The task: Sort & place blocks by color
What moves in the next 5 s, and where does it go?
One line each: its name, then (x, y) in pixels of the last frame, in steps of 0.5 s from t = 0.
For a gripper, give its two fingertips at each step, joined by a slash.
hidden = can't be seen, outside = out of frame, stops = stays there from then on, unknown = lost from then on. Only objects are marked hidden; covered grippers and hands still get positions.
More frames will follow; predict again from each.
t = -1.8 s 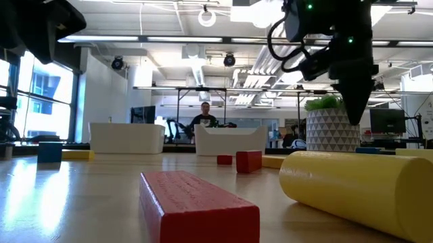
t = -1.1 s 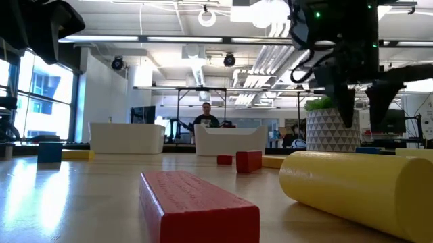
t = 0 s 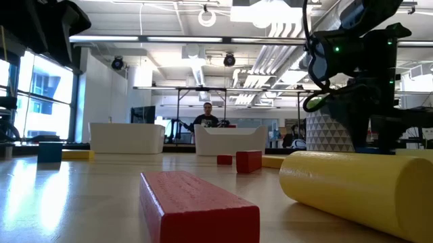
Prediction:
blue block: (368, 153) (361, 151) (305, 121) (243, 83) (237, 82) (235, 107) (241, 112) hidden hidden hidden hidden
robot's left gripper: (71, 67)/(50, 58) (100, 75)/(87, 71) (125, 84)/(120, 83) (127, 92)/(126, 92) (116, 97)/(117, 100) (107, 101)/(108, 104) (119, 99)/(120, 99) (118, 98)/(118, 98) (121, 97)/(121, 97) (122, 97)/(124, 97) (132, 94)/(135, 93)
robot's right gripper: (378, 161)/(361, 156) (362, 155)/(353, 152) (297, 125)/(295, 122) (239, 80)/(242, 79) (233, 81)/(237, 82) (232, 107)/(236, 106) (235, 111)/(241, 110) (235, 102)/(244, 104) (247, 103)/(256, 110) (256, 100)/(267, 108) (265, 101)/(276, 109)

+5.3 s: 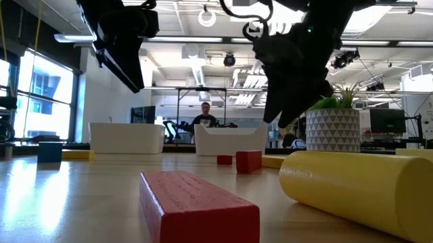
flat yellow block: (278, 162) (278, 162) (278, 162) (278, 162) (287, 159) (277, 138) (233, 101) (218, 87) (206, 71) (204, 68) (201, 71)
robot's left gripper: (138, 92)/(142, 89) (142, 90)/(146, 88) (143, 90)/(147, 88) (144, 89)/(148, 87) (152, 87)/(159, 84) (163, 90)/(173, 83) (177, 84)/(187, 75) (184, 79)/(194, 68) (191, 73)/(200, 62) (196, 68)/(201, 61) (198, 64)/(200, 62)
robot's right gripper: (267, 123)/(280, 127) (275, 157)/(288, 157) (279, 174)/(291, 171) (284, 174)/(291, 172) (289, 163)/(294, 162) (279, 141)/(282, 140) (238, 105)/(240, 103) (221, 93)/(224, 91) (207, 74)/(211, 73) stops

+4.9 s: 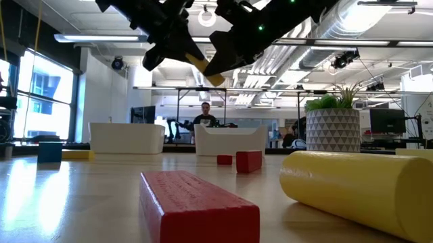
flat yellow block: (205, 69) (186, 81) (168, 93) (151, 104) (143, 108) hidden hidden hidden hidden hidden hidden
robot's left gripper: (199, 64)/(201, 62) (193, 70)/(195, 69) (167, 89)/(169, 89) (145, 99)/(147, 99) (140, 101)/(144, 102) (140, 101)/(146, 101) (156, 94)/(161, 93) (163, 72)/(167, 69) (156, 66)/(160, 61) (155, 58)/(159, 52) (156, 59)/(159, 53)
robot's right gripper: (205, 73)/(211, 71) (212, 77)/(221, 73) (218, 93)/(228, 90) (235, 112)/(244, 110) (258, 128)/(266, 127) (300, 135)/(306, 130) (348, 130)/(352, 120) (330, 135)/(326, 125) (294, 138)/(278, 129) (270, 128)/(252, 120) (261, 148)/(240, 140)

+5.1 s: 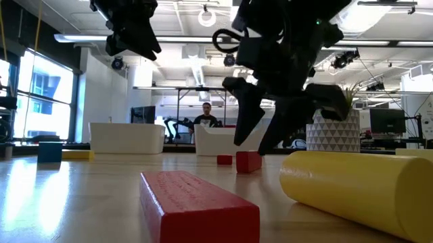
red rectangular block: (249, 161) (250, 162) (242, 146) (227, 106) (215, 80) (203, 53) (197, 43) (196, 43) (183, 46) (139, 53) hidden
robot's left gripper: (156, 59)/(159, 53) (156, 59)/(160, 54) (157, 59)/(160, 54) (157, 58)/(159, 52) (164, 48)/(164, 39) (179, 50)/(179, 41) (193, 43)/(193, 33) (193, 39)/(193, 37) (182, 44)/(182, 42) (117, 38)/(115, 35) outside
robot's right gripper: (259, 154)/(239, 146) (260, 171)/(249, 167) (245, 153)/(243, 152) (228, 112)/(228, 111) (208, 71)/(209, 72) (195, 47)/(196, 48) (195, 46)/(195, 48) (195, 46)/(195, 48) (193, 39)/(195, 46) (195, 39)/(197, 48) (196, 42)/(198, 51)

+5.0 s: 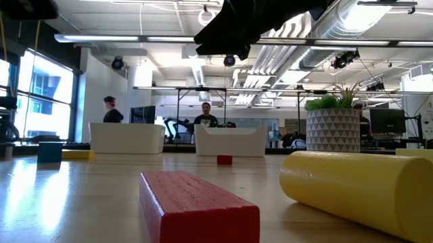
robot's left gripper: outside outside outside outside outside outside (42, 53)/(21, 38) (96, 67)/(88, 61) (109, 72)/(103, 67) stops
robot's right gripper: (196, 42)/(198, 51) (196, 47)/(200, 54) (200, 55)/(204, 60) (201, 59)/(205, 63) (203, 63)/(207, 68) (249, 103)/(253, 110) (297, 125)/(303, 129) (350, 131)/(357, 129) (388, 125)/(393, 119) (398, 126)/(404, 119) (427, 148)/(431, 139)

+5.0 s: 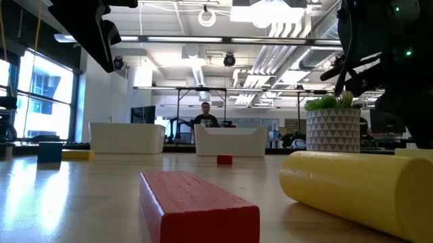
yellow arch block: (419, 158) (420, 158) (409, 151) (329, 119) (277, 77) (248, 32) (253, 0) (247, 1) (244, 3) stops
robot's left gripper: (112, 72)/(106, 67) (112, 72)/(106, 67) (116, 73)/(111, 69) (136, 74)/(133, 70) (161, 58)/(155, 55) (181, 38)/(171, 33) outside outside outside outside outside
robot's right gripper: (427, 148)/(431, 139) (419, 164)/(427, 158) (428, 164)/(429, 164) (315, 122)/(315, 122) (262, 74)/(262, 75) (243, 17)/(243, 17) outside outside outside outside outside

